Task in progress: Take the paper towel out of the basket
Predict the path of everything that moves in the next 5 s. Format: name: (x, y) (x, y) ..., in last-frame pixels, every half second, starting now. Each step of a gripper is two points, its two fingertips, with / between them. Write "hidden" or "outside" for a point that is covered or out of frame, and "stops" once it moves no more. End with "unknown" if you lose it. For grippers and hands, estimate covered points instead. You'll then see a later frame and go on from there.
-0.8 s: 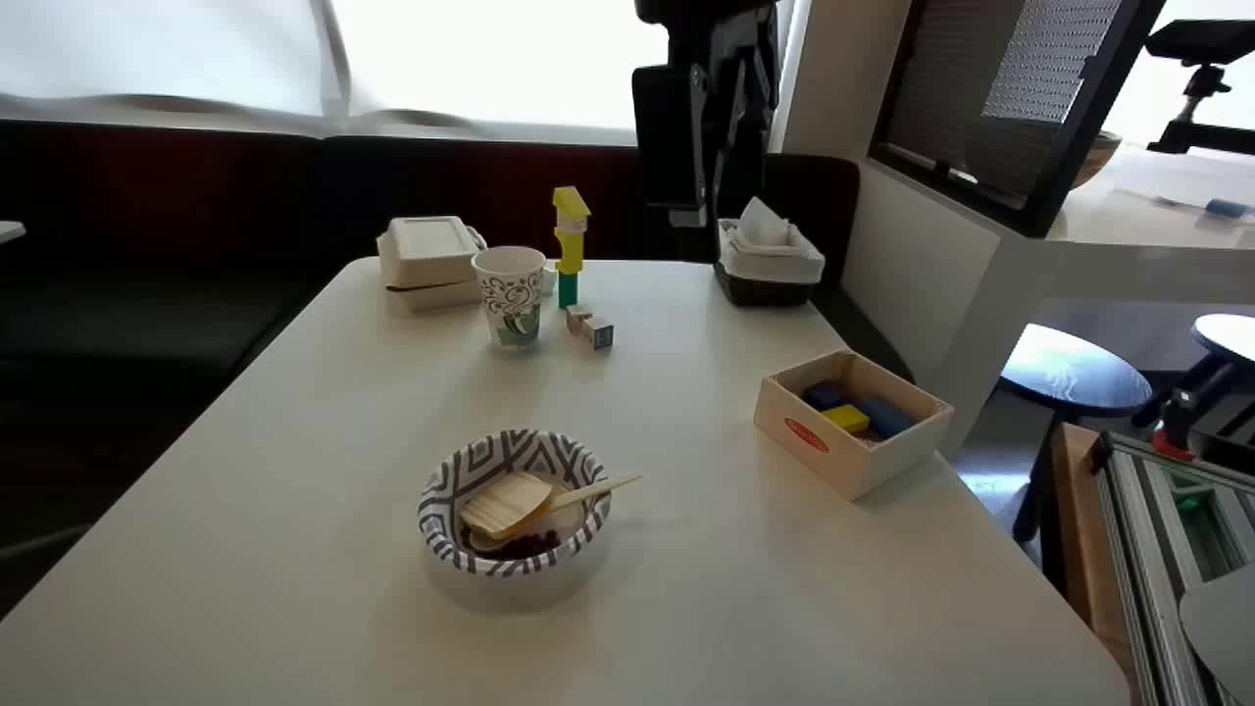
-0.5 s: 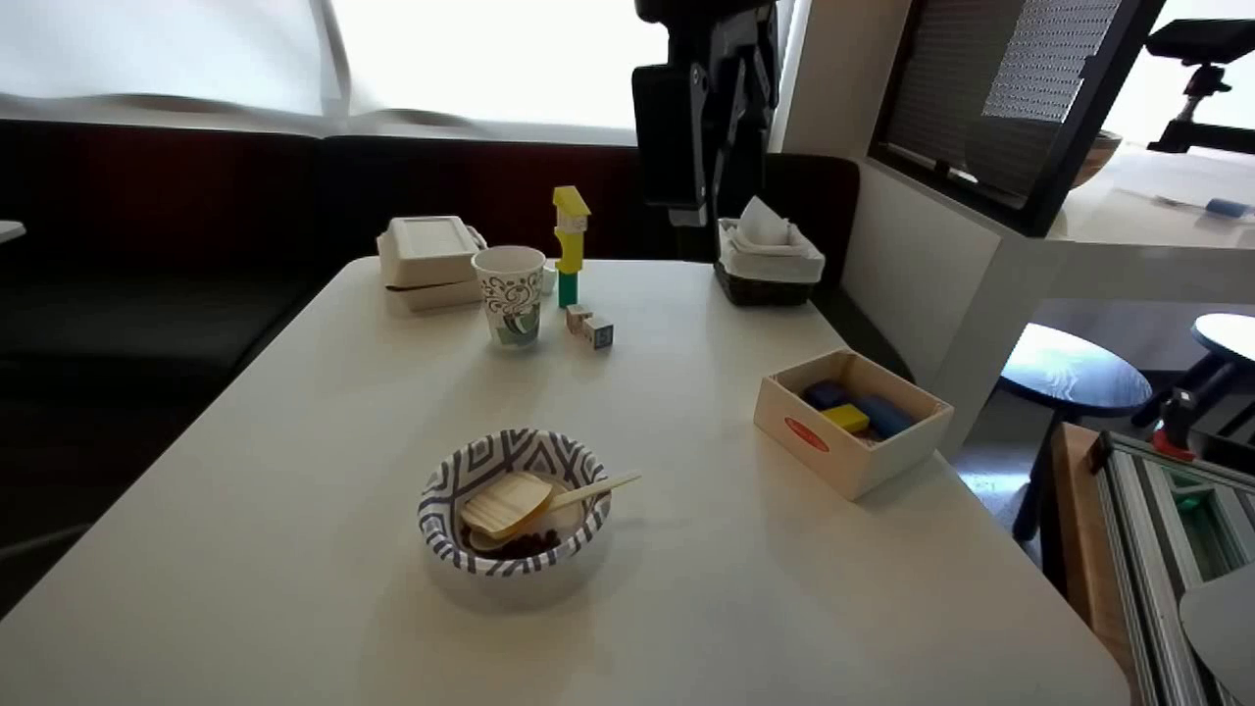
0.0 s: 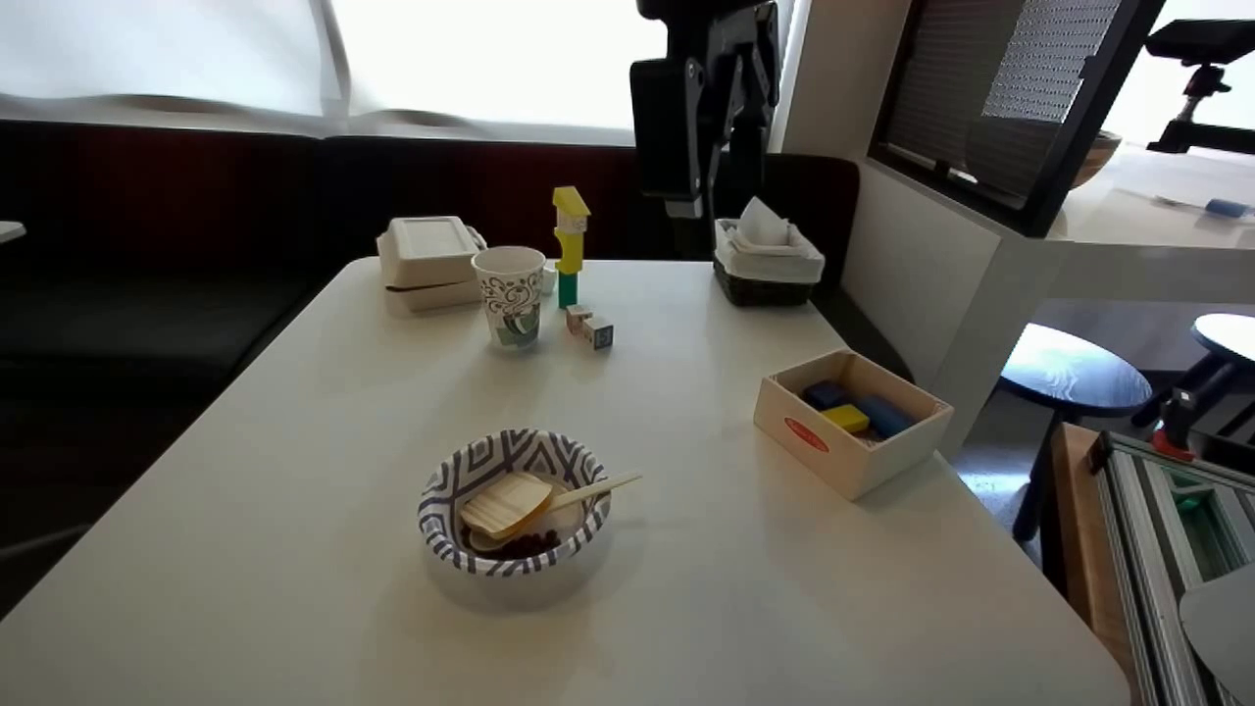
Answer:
white paper towel: (761, 231) (761, 231) (761, 231) (761, 231) (761, 231) (761, 231) (761, 231) (761, 231) (759, 231) (752, 226) (713, 194)
gripper: (744, 185)/(699, 246) (740, 173)/(677, 201) (736, 177)/(676, 201) (738, 174)/(678, 198) (762, 184)/(709, 208) (771, 210)/(721, 235) (760, 227)/(725, 244) (750, 236)/(725, 248) (733, 241)/(730, 242) (728, 220)/(727, 220) (704, 145)/(704, 146)

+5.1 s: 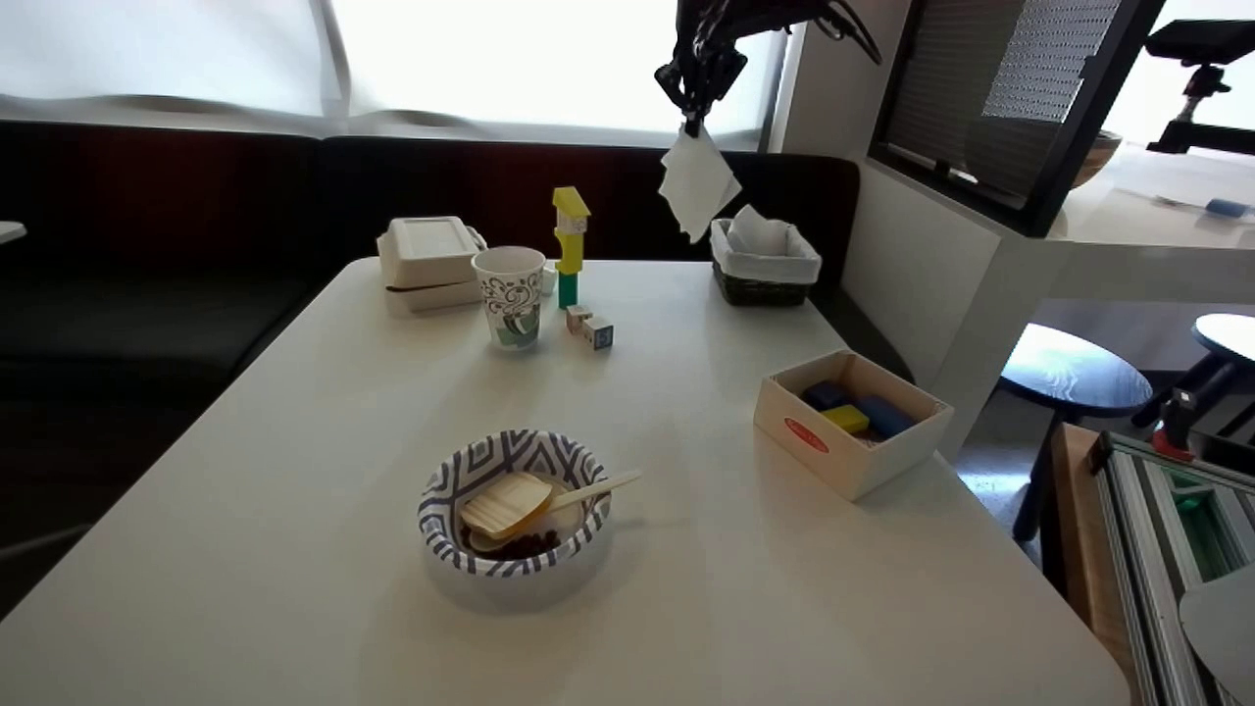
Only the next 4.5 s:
white paper towel: (698, 182) (672, 184) (661, 155) (650, 199) (652, 231) (656, 262) (660, 284) (665, 304) (668, 313) (669, 314)
gripper: (693, 132)/(692, 132) (669, 133)/(668, 133) (662, 108)/(661, 109) (650, 152)/(649, 153) (644, 216)/(643, 216) (647, 243)/(647, 244) (650, 259)/(649, 260) (653, 298)/(653, 299) (673, 271)/(663, 291) (699, 207)/(667, 231)

